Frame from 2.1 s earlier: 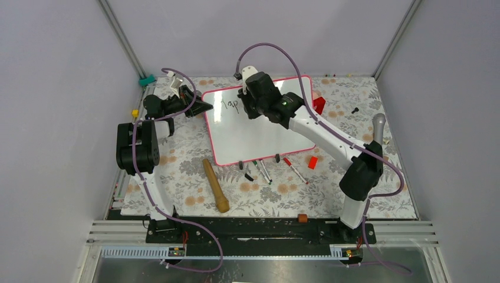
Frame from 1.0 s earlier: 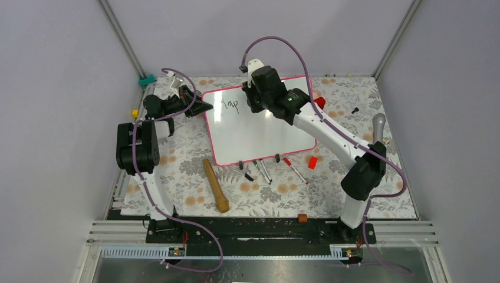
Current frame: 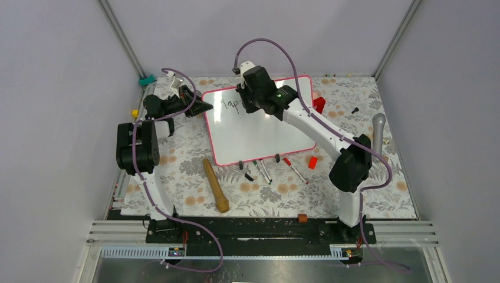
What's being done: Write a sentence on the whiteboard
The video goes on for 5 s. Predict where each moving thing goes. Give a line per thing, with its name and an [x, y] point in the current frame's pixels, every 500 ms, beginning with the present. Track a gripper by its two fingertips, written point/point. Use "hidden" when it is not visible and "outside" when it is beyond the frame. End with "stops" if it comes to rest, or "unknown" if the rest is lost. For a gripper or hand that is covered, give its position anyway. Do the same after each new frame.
black marker: [243, 102] [243, 105] [245, 111] [245, 107] [244, 100] [244, 102] [244, 102] [245, 103] [245, 105] [249, 105] [253, 99]
robot's right gripper: [245, 105]/[246, 104] [245, 108]/[247, 107] [246, 115]/[248, 115] [245, 109]/[247, 108] [244, 102]/[246, 102] [245, 105]/[247, 104] [247, 104]/[248, 103] [249, 106]/[250, 105] [246, 108]/[248, 107] [250, 107]/[252, 107] [253, 100]/[255, 99]

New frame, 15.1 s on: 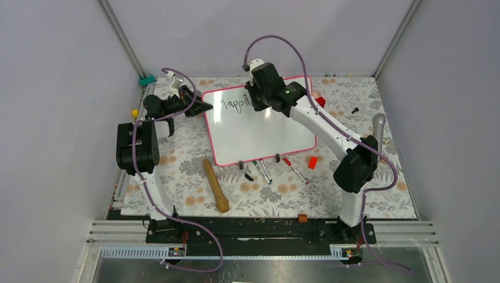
black marker: [252, 100] [250, 98] [250, 98] [251, 98] [254, 102] [258, 102] [267, 98] stops
robot's right gripper: [254, 103]/[255, 103] [252, 101]/[254, 101] [253, 101]/[255, 100] [255, 101]/[257, 100] [258, 106]/[260, 105] [260, 104]/[262, 103] [266, 97]/[268, 97] [268, 99]/[270, 99] [269, 101]/[271, 100] [272, 101]/[273, 100] [265, 101]/[267, 100]

